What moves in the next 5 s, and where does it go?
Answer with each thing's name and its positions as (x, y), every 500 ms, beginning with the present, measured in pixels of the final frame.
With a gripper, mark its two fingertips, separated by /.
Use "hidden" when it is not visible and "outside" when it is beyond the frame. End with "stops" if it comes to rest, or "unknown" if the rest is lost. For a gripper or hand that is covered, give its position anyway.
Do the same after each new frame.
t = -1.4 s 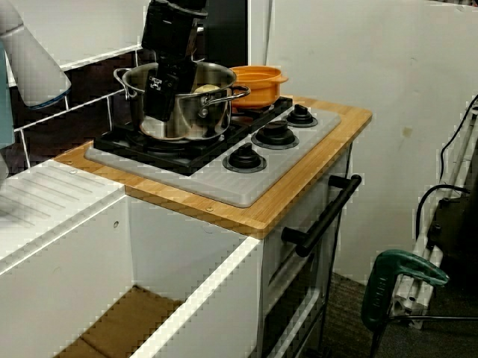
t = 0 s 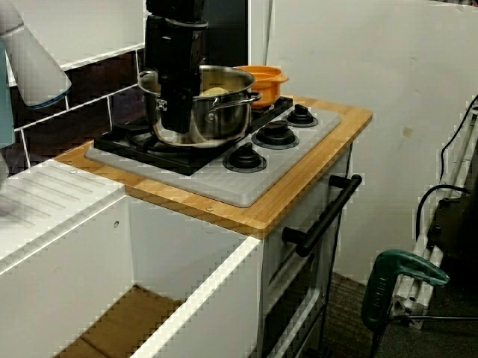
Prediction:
stainless steel pot: (198, 107) (201, 89) (201, 73) (195, 59) (191, 54) (187, 51) (188, 58) (188, 68) (182, 82) (175, 95) (171, 103)
pale yellow potato: (216, 98) (219, 81) (219, 65) (214, 51) (210, 46) (206, 43) (206, 50) (207, 61) (200, 74) (193, 87) (189, 96)
black robot gripper: (175, 131)/(181, 125) (176, 114)/(183, 107) (175, 97)/(181, 91) (169, 83)/(175, 77) (164, 77)/(171, 71) (159, 74)/(167, 68) (161, 81)/(168, 75) (162, 91)/(170, 85) (156, 104)/(163, 98) (149, 117)/(157, 111) (145, 123)/(156, 115)

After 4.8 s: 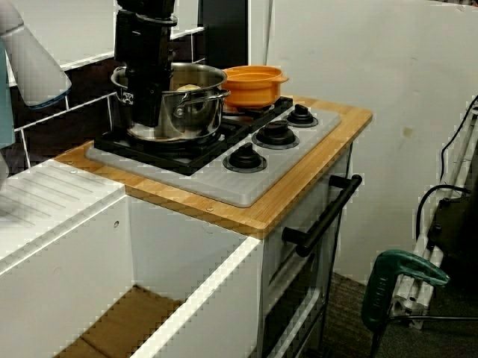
black robot gripper: (145, 125)/(153, 119) (146, 119)/(161, 109) (146, 113)/(169, 99) (149, 104)/(175, 90) (154, 91)/(180, 77) (161, 71)/(187, 59) (177, 61)/(203, 51) (195, 53)/(221, 45) (213, 46)/(238, 39) (229, 50)/(253, 44) (245, 54)/(269, 49)

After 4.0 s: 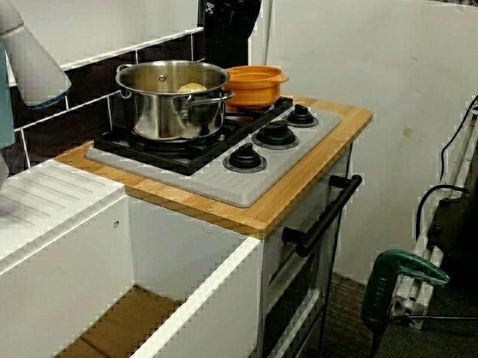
orange plastic pot: (252, 87) (252, 87) (252, 87) (252, 87) (252, 87) (252, 87) (252, 87) (251, 87) (251, 87) (247, 83) (245, 76)
black robot gripper: (213, 46)/(238, 39) (229, 50)/(253, 44) (245, 54)/(269, 49) (252, 60)/(275, 55) (251, 66)/(274, 62) (251, 72)/(274, 68) (253, 77)/(274, 73) (259, 80)/(277, 76) (264, 84)/(279, 80) (260, 78)/(270, 75) (257, 71)/(265, 68)

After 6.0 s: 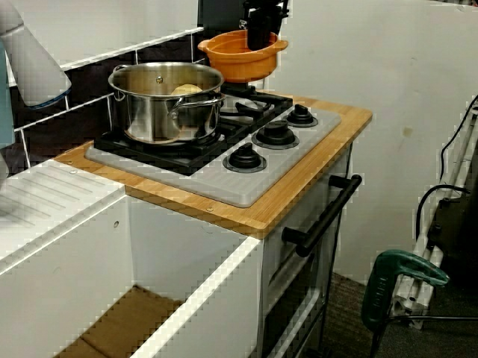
orange plastic pot: (243, 57) (246, 46) (249, 36) (249, 28) (244, 48) (240, 72) (239, 81) (238, 89) stops
black robot gripper: (256, 51)/(264, 47) (261, 40)/(269, 36) (264, 31)/(272, 27) (264, 23)/(272, 19) (258, 43)/(267, 40) (253, 66)/(262, 62) (251, 73)/(266, 69) (248, 80)/(269, 76) (240, 64)/(262, 59) (229, 42)/(253, 36) (220, 31)/(243, 24)

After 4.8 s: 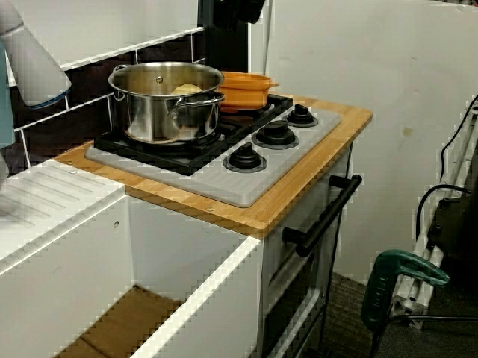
black robot gripper: (223, 28)/(248, 22) (215, 35)/(235, 27) (208, 42)/(222, 33) (201, 48)/(210, 37) (195, 51)/(200, 42) (185, 73)/(184, 59) (178, 89)/(174, 72) (178, 96)/(173, 78) (178, 103)/(171, 84) (181, 105)/(169, 86) (181, 107)/(168, 88)

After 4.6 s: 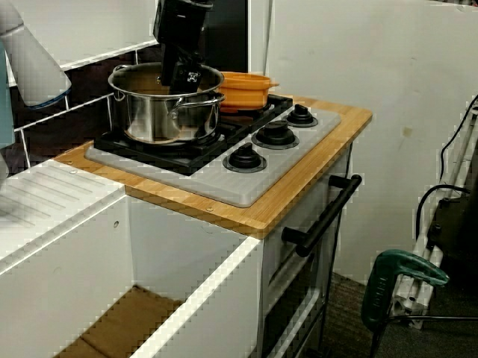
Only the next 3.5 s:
pale yellow potato: (187, 95) (187, 95) (187, 95) (185, 95) (181, 95) (158, 100) (146, 103) (152, 103)
black robot gripper: (181, 105)/(169, 87) (181, 107)/(167, 89) (180, 110)/(166, 91) (176, 110)/(162, 92) (169, 110)/(157, 93) (171, 116)/(160, 100) (174, 117)/(164, 104) (178, 112)/(170, 104)

